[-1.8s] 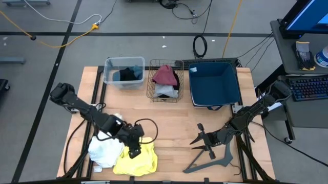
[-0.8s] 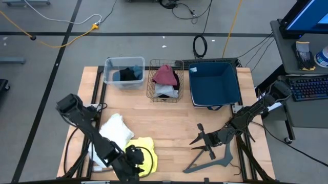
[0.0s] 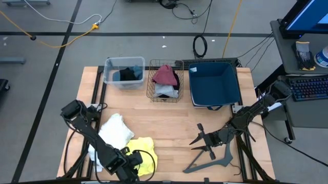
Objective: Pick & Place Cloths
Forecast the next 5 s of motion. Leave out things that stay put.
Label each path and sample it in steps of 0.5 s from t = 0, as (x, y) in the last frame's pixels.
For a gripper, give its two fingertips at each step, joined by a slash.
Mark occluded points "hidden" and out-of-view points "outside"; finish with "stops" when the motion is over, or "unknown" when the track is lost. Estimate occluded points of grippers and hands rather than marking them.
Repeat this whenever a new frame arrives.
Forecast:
yellow cloth: (136, 157) (137, 157) (140, 155) (143, 152) (152, 148) (164, 135) (179, 111) (194, 87) (207, 76) (212, 72) (213, 72)
robot's left gripper: (136, 165)/(138, 171) (137, 160)/(140, 170) (139, 156)/(141, 167) (144, 156)/(144, 158) (154, 149)/(154, 150) (160, 142)/(159, 143) (172, 113)/(172, 115) (182, 86)/(182, 88) (195, 73)/(195, 75) (208, 72)/(207, 74) (206, 69)/(205, 71)
robot's right gripper: (191, 149)/(189, 145) (191, 149)/(189, 145) (191, 149)/(189, 145) (191, 149)/(189, 145) (190, 149)/(189, 145) (194, 151)/(193, 147) (201, 154)/(200, 150) stops

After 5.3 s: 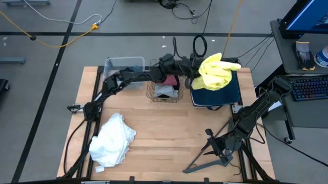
yellow cloth: (215, 73) (214, 79) (213, 84) (212, 89) (215, 93) stops
robot's left gripper: (208, 71)/(207, 73) (209, 77)/(209, 79) (209, 80)/(209, 83) (208, 81)/(207, 86) (208, 75)/(208, 83) (195, 86)/(195, 92) (162, 114)/(162, 114) (137, 121)/(137, 122) (114, 128)/(119, 132) (105, 131)/(117, 138) (111, 135)/(122, 141)

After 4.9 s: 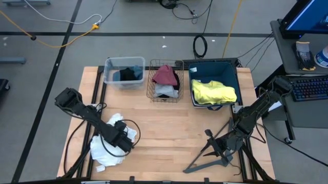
white cloth: (112, 141) (113, 142) (131, 145) (148, 148) (168, 150) (169, 150) (168, 150) (163, 155) (164, 155) (166, 155) (174, 149)
robot's left gripper: (109, 134)/(120, 140) (117, 135)/(123, 139) (130, 135)/(132, 136) (154, 144)/(155, 146) (169, 146)/(169, 147) (169, 148)/(169, 150) (172, 143)/(171, 145) (170, 145)/(169, 147) (171, 145)/(170, 147) (171, 145)/(168, 149) (172, 137)/(168, 144)
robot's right gripper: (203, 156)/(201, 152) (202, 157)/(200, 153) (202, 159)/(200, 155) (201, 158)/(199, 154) (197, 153)/(194, 147) (190, 141)/(189, 131) (182, 143)/(179, 132) (174, 153)/(169, 143) (173, 151)/(172, 147) (172, 147)/(172, 145) (178, 140)/(178, 138)

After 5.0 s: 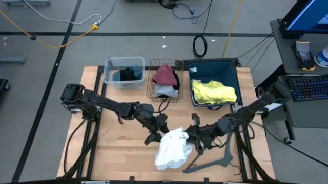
white cloth: (174, 149) (181, 136) (190, 106) (201, 83) (211, 63) (214, 63) (211, 70) (210, 73) (210, 74) stops
robot's left gripper: (172, 137)/(168, 144) (174, 131)/(171, 137) (176, 128)/(173, 135) (175, 122)/(174, 128) (172, 121)/(172, 127) (170, 120)/(171, 126) (171, 117)/(171, 124) (171, 117)/(171, 125) (171, 120)/(171, 127) (170, 122)/(170, 129) (171, 125)/(170, 132)
robot's right gripper: (178, 140)/(178, 138) (188, 122)/(188, 120) (201, 91)/(202, 89) (214, 68)/(216, 67) (221, 53)/(222, 52) (220, 51)/(221, 51) (216, 65)/(217, 64) (215, 73)/(216, 72) (211, 78)/(212, 77) (212, 84)/(213, 83) (211, 86)/(213, 84)

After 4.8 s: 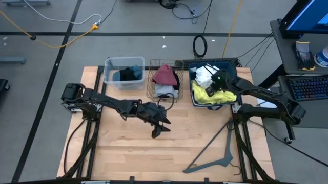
robot's left gripper: (171, 124)/(170, 131) (170, 127)/(170, 134) (170, 130)/(168, 138) (169, 132)/(168, 139) (168, 132)/(167, 139) (167, 126)/(165, 134) (149, 120)/(146, 127) (138, 117)/(136, 124) (135, 115)/(132, 122) (136, 111)/(134, 118) (136, 107)/(135, 114)
robot's right gripper: (211, 86)/(213, 84) (209, 88)/(214, 85) (211, 88)/(216, 85) (213, 91)/(219, 87) (212, 89)/(217, 86) (217, 94)/(221, 91) (220, 98)/(223, 94) (222, 95)/(223, 91) (226, 91)/(226, 91) (212, 91)/(212, 91) (204, 104)/(204, 104)

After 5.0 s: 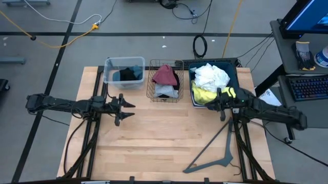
robot's left gripper: (136, 107)/(135, 114) (136, 105)/(135, 112) (135, 101)/(136, 108) (133, 94)/(135, 101) stops
robot's right gripper: (204, 104)/(204, 104) (204, 106)/(204, 106) (209, 108)/(209, 108) (205, 109)/(205, 109) (205, 113)/(205, 113) (207, 111)/(207, 110) stops

